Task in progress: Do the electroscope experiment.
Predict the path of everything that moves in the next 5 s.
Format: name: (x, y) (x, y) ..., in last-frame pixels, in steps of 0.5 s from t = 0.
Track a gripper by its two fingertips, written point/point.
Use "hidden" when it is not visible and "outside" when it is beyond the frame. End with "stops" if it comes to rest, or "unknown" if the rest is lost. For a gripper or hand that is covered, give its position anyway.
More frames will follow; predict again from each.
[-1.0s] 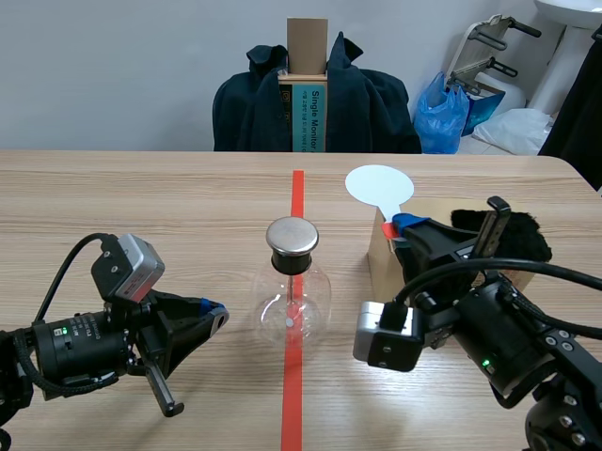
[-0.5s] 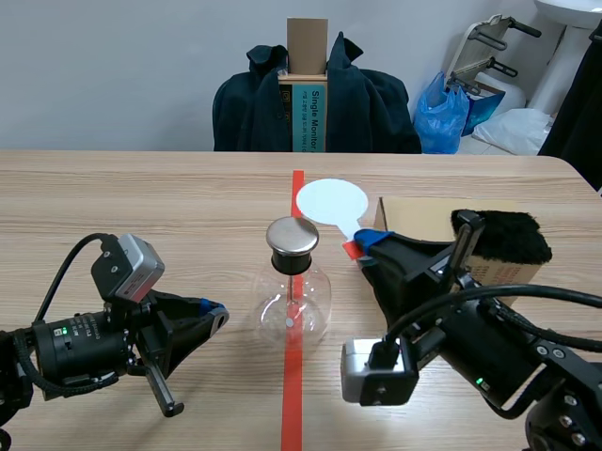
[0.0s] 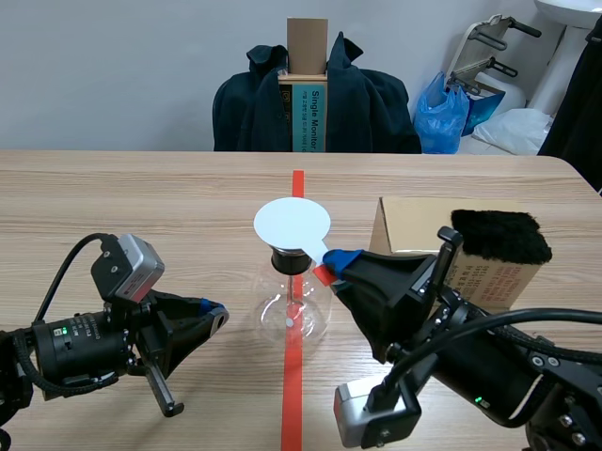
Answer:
white paddle with red-taped handle: (297, 231) (332, 214) (366, 197) (364, 198) (316, 220) (293, 234) (304, 230) (359, 211) (413, 191) (416, 219) (422, 251)
robot's left gripper: (220, 300)/(220, 300) (220, 300)/(220, 300) (225, 301)/(225, 301) (225, 301)/(225, 301) (225, 301)/(225, 301) (225, 301)/(225, 301) (225, 301)/(225, 301) (222, 299)/(222, 299) (222, 299)/(222, 299) (222, 299)/(222, 299) (207, 298)/(207, 298)
robot's right gripper: (330, 264)/(330, 262) (327, 267)/(327, 265) (381, 228)/(381, 227) (392, 223)/(393, 222) (341, 254)/(341, 252) (325, 268)/(325, 267) (332, 262)/(332, 260) (406, 207)/(407, 206) (459, 199)/(460, 197) (415, 250)/(416, 249) (420, 277)/(420, 276)

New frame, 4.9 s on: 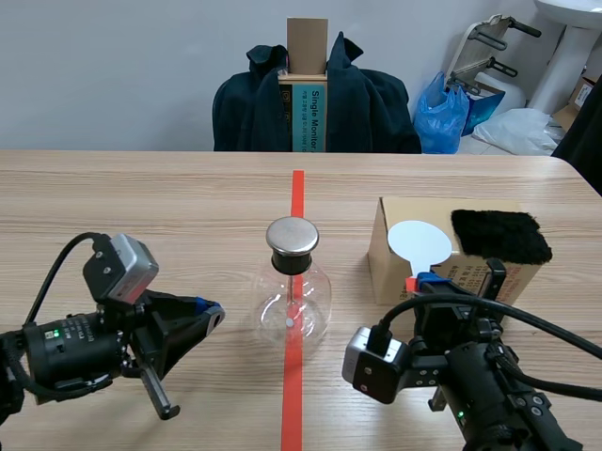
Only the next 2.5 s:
white paddle with red-taped handle: (420, 251) (430, 249) stops
robot's left gripper: (217, 299)/(217, 299) (144, 294)/(144, 294) (84, 242)/(131, 331) stops
robot's right gripper: (419, 278)/(420, 276) (431, 275)/(431, 273) (435, 287)/(450, 248) (459, 337)/(499, 266) (459, 317)/(545, 244) (364, 284)/(433, 202)

